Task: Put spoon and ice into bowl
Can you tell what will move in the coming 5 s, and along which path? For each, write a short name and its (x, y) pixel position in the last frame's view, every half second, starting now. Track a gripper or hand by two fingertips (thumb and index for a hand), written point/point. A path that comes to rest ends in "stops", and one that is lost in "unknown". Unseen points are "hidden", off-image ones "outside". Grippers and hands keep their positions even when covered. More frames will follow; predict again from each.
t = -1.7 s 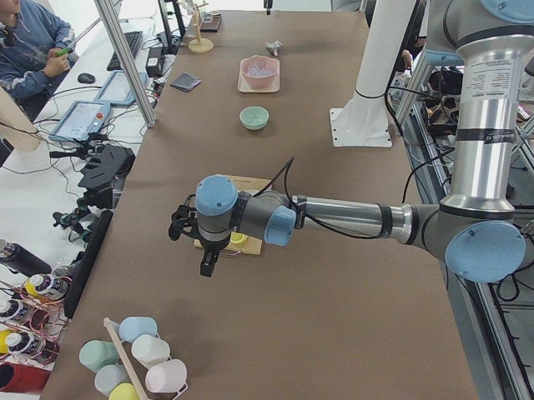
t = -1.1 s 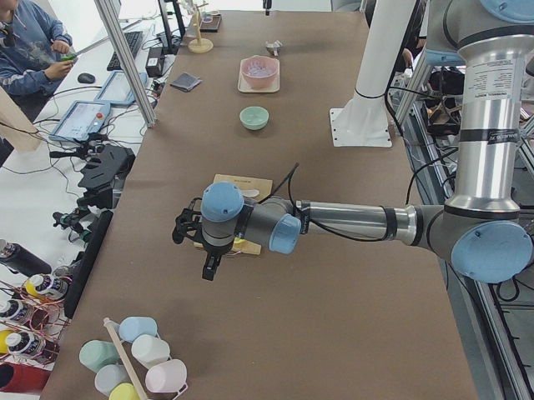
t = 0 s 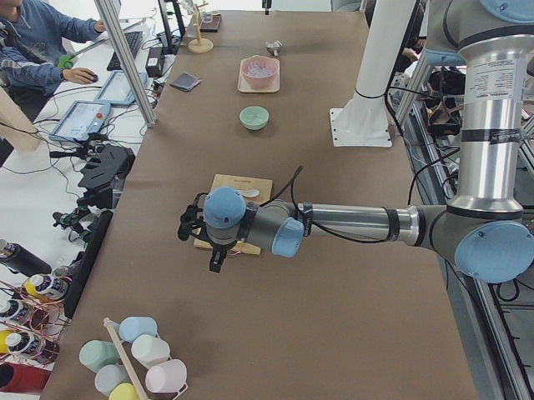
clear ice cube: (265, 72) (265, 72) (265, 72) (265, 72) (265, 72) (265, 72) (265, 72) (265, 72) (264, 74) (260, 84) (257, 97)
hand on the right: (102, 30)/(108, 28) (127, 34)/(135, 34) stops
robot's left gripper: (218, 263)/(228, 234) (219, 262)/(229, 234) (220, 258)/(230, 230) (216, 229)/(223, 203) (217, 208)/(222, 185) (225, 193)/(229, 173) (228, 189)/(231, 169) (231, 185)/(234, 166) (232, 186)/(235, 167) (235, 190)/(238, 170) (238, 192)/(241, 173)
robot's right gripper: (267, 14)/(264, 8) (266, 14)/(263, 8) (265, 15)/(262, 9) (260, 22)/(259, 18) (258, 36)/(256, 31) (260, 59)/(258, 54) (265, 72)/(264, 67) (266, 75)/(264, 71) (266, 73)/(265, 72) (257, 81)/(257, 79) (256, 102)/(257, 100)

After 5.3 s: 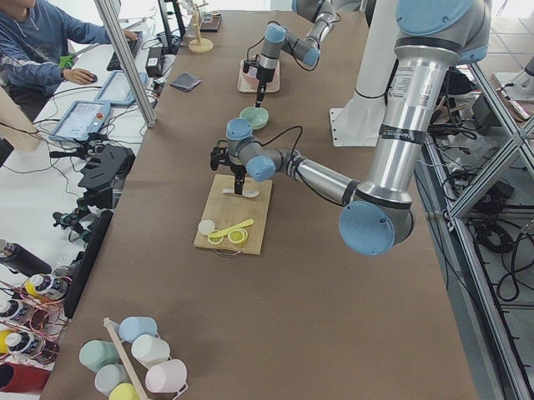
white spoon: (243, 193) (243, 193) (243, 193) (243, 189) (243, 164) (243, 139) (246, 126) (249, 121) hidden hidden hidden
clear ice cube: (257, 107) (257, 111) (258, 115) (258, 118) hidden hidden hidden hidden hidden hidden hidden
hand on the right: (129, 38)/(138, 38) (129, 38)/(138, 38) (129, 38)/(138, 38) (123, 36)/(130, 36) (77, 27)/(77, 23) (31, 18)/(24, 11) (11, 15)/(2, 6) (11, 16)/(2, 7) (10, 15)/(2, 7) (47, 22)/(44, 16) (99, 31)/(104, 29)
robot's left gripper: (239, 193)/(242, 175) (239, 194)/(242, 177) (239, 196)/(242, 181) (240, 195)/(241, 189) (239, 185)/(239, 184) (239, 144)/(239, 142) (249, 116)/(249, 115) (246, 118)/(247, 108) (236, 141)/(240, 124) (220, 187)/(228, 169) (221, 246)/(228, 221)
robot's right gripper: (256, 108)/(257, 105) (257, 113)/(257, 110) (258, 113)/(258, 106) (259, 110)/(259, 102) (260, 101)/(260, 94) (253, 70)/(253, 65) (252, 45)/(250, 39) (253, 39)/(251, 34) (253, 31)/(251, 26) (256, 24)/(253, 18) (259, 17)/(256, 11)

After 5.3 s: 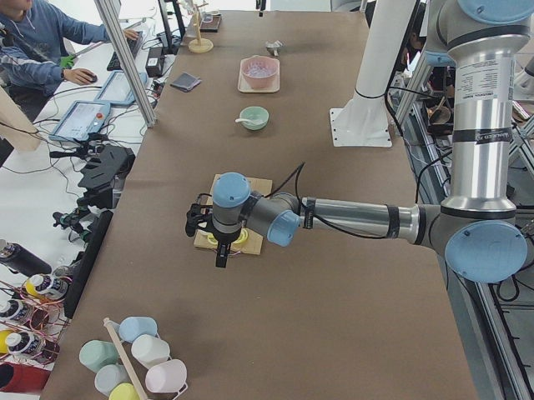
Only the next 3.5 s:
hand on the left: (88, 73)/(96, 77) (84, 69)/(90, 73) (79, 65)/(85, 69) outside outside outside outside outside
hand on the right: (129, 36)/(139, 36) (112, 38)/(120, 37) (94, 40)/(101, 39) (91, 42)/(97, 40) (94, 44)/(100, 42) stops
robot's left gripper: (221, 261)/(227, 235) (219, 265)/(226, 238) (218, 271)/(227, 244) (218, 269)/(227, 242) (218, 268)/(227, 240) (221, 269)/(230, 242) stops
robot's right gripper: (261, 16)/(257, 9) (261, 17)/(258, 10) (262, 17)/(259, 10) (262, 17)/(259, 10) (264, 16)/(261, 9) (270, 14)/(267, 7) stops

